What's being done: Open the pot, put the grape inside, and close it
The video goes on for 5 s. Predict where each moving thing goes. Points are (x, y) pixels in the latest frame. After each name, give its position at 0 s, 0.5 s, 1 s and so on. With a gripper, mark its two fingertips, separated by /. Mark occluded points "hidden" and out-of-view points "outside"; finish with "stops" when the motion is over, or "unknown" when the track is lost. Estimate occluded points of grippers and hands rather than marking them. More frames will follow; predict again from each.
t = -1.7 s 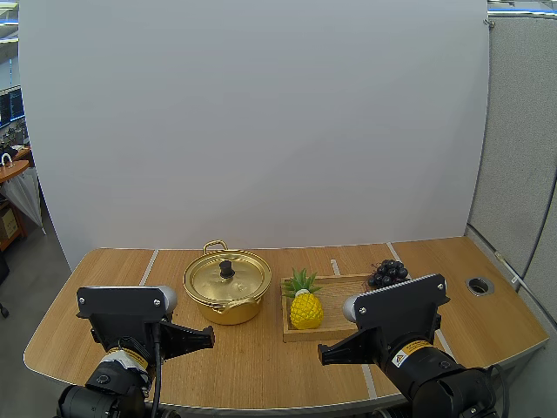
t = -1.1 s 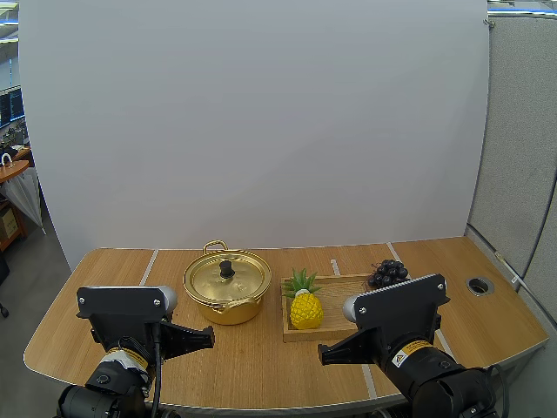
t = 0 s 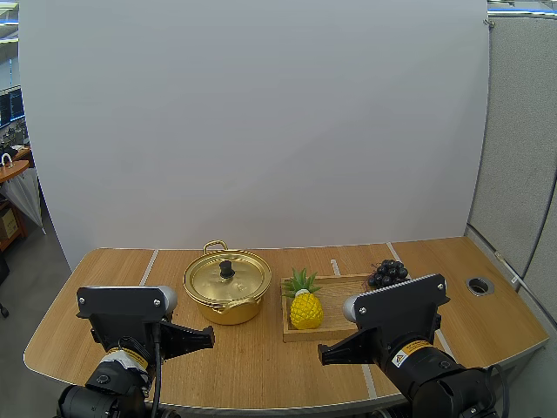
left gripper: (212, 337)/(155, 299) (200, 306)/(142, 268) (187, 274)/(129, 238) (184, 262)/(129, 227) (199, 265)/(152, 232) (218, 250)/(185, 224) (227, 254)/(215, 230) (231, 262)/(226, 237) (241, 251)/(239, 229) (242, 262)/(241, 239) (242, 272)/(241, 249)
right gripper: (320, 354)/(370, 312) (332, 326)/(379, 287) (344, 297)/(389, 262) (358, 286)/(404, 253) (362, 291)/(406, 265) (351, 282)/(382, 262) (351, 277)/(375, 257) (351, 276)/(370, 256) stops

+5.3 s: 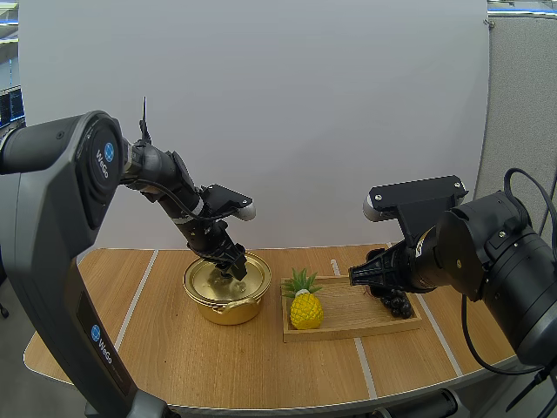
gold pot lid with black knob: (227, 276) (227, 276) (222, 228) (212, 101) (192, 29) (179, 0) stops
left gripper: (242, 276)/(241, 253) (231, 273)/(238, 262) (225, 226)/(237, 216) (217, 121)/(232, 110) outside outside outside outside outside outside outside
right gripper: (351, 275)/(369, 255) (351, 275)/(369, 255) (351, 275)/(369, 255) (351, 275)/(369, 255) (351, 274)/(368, 256) (345, 260)/(364, 260) (346, 254)/(367, 266) (354, 258)/(376, 270) (363, 261)/(386, 274) (360, 275)/(387, 285) (367, 287)/(389, 286)

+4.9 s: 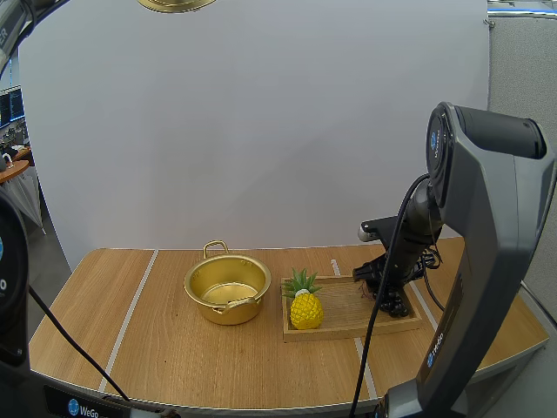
bunch of dark grapes: (389, 289) (388, 289) (368, 251) (298, 208) (223, 232) (224, 255) (223, 266) (222, 276) (222, 285) stops
right gripper: (366, 286)/(390, 286) (371, 288)/(387, 286) (350, 242)/(367, 242) (274, 197)/(293, 193) (199, 213)/(216, 214) (201, 240)/(218, 241) (203, 257)/(220, 256) (204, 273)/(222, 270) (208, 282)/(225, 277) (224, 265)/(238, 250) (239, 247)/(251, 223)

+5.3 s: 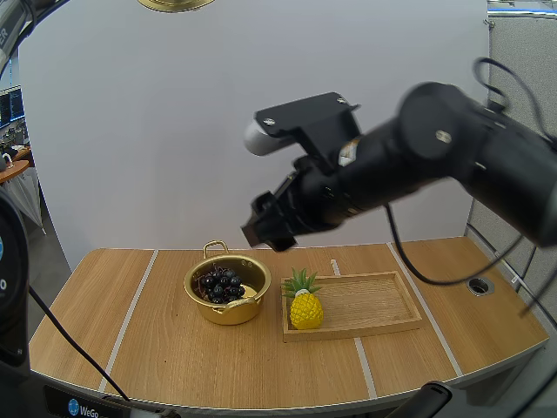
gold pot lid with black knob: (177, 0) (177, 0) (177, 0) (177, 0) (177, 0) (187, 43) (203, 114) (212, 218) (220, 251) (228, 262) (230, 270)
left gripper: outside outside outside outside outside outside (207, 106)/(226, 89) (217, 209)/(233, 190) (225, 244)/(238, 226) (232, 256)/(244, 240) (233, 265)/(245, 249)
right gripper: (248, 237)/(259, 207) (282, 297)/(284, 267) (308, 345)/(311, 310) (305, 340)/(323, 297) stops

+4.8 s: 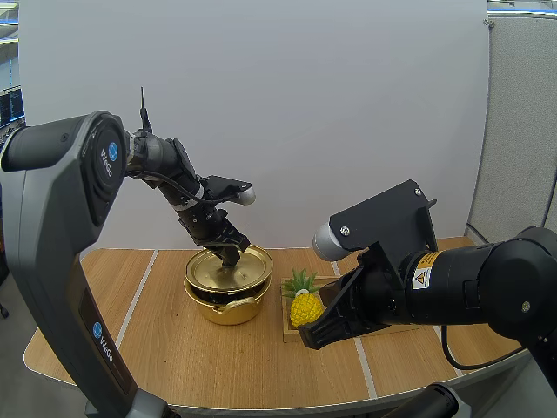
left gripper: (232, 262)/(245, 246) (234, 269)/(245, 255) (231, 273)/(242, 259) (233, 273)/(241, 254) (235, 247)/(235, 220) (231, 228)/(222, 193) (228, 267)/(202, 221) (225, 307)/(182, 249) (218, 312)/(165, 247) (206, 290)/(153, 229) (204, 306)/(150, 252)
right gripper: (304, 337)/(322, 293) (304, 336)/(323, 293) (304, 335)/(323, 293) (304, 335)/(323, 293) (304, 335)/(323, 293) (307, 334)/(327, 289) (313, 330)/(336, 282) (320, 327)/(346, 274) (324, 309)/(354, 253) (324, 294)/(362, 239) (325, 314)/(368, 262)

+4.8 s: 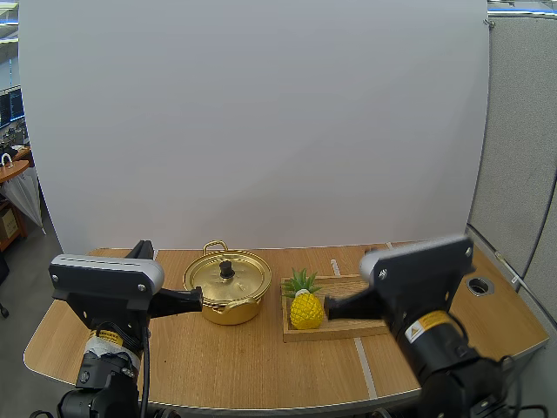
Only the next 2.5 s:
left gripper: (201, 299)/(146, 243) (208, 316)/(155, 264) (214, 333)/(163, 286) (219, 347)/(170, 303) stops
right gripper: (326, 307)/(367, 253) (324, 325)/(368, 274) (321, 342)/(369, 295) (319, 355)/(369, 312) stops

